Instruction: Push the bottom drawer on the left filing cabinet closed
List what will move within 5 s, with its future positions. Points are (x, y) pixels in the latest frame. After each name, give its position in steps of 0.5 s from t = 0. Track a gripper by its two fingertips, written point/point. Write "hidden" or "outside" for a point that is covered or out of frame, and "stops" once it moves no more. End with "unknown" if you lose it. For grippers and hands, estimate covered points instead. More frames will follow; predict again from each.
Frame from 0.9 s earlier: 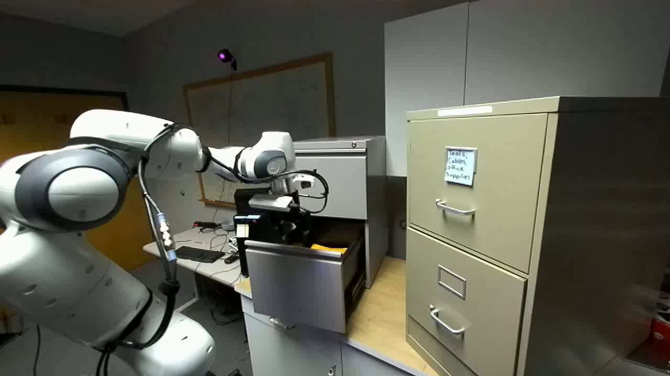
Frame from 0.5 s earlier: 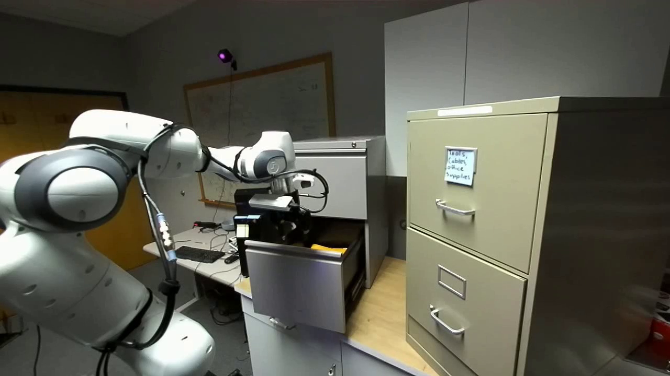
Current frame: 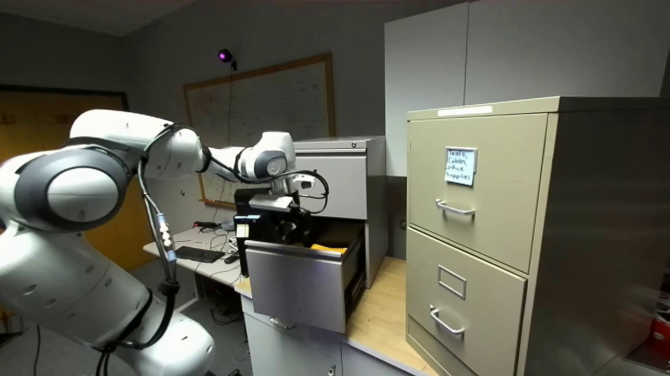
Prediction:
gray filing cabinet drawer: (303, 280) (303, 280) (303, 280) (303, 279) (307, 275) (313, 268) (318, 262) (323, 256) (327, 251) stops
gripper: (306, 240)/(285, 236) (311, 252)/(290, 245) (311, 279)/(301, 272) (318, 271)/(318, 270) (326, 257)/(325, 257) (332, 247)/(332, 247) (339, 239)/(338, 239) (343, 234)/(343, 234) (346, 227)/(346, 227) (343, 204)/(342, 204) (345, 201)/(345, 201)

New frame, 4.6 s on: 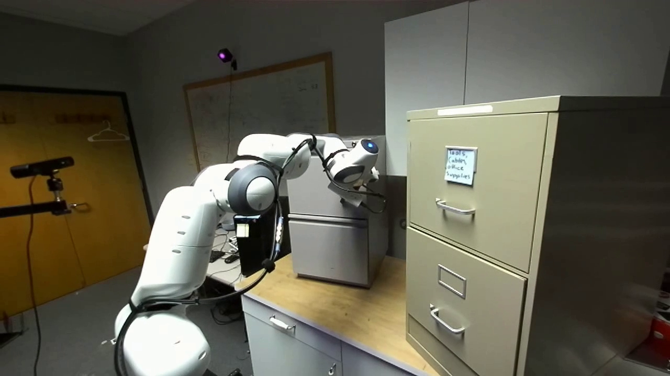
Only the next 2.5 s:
gripper: (343, 203)/(342, 203) (348, 202)/(348, 202) (361, 232)/(361, 232) (346, 238)/(346, 238) (334, 233)/(334, 233) (337, 229)/(336, 229)

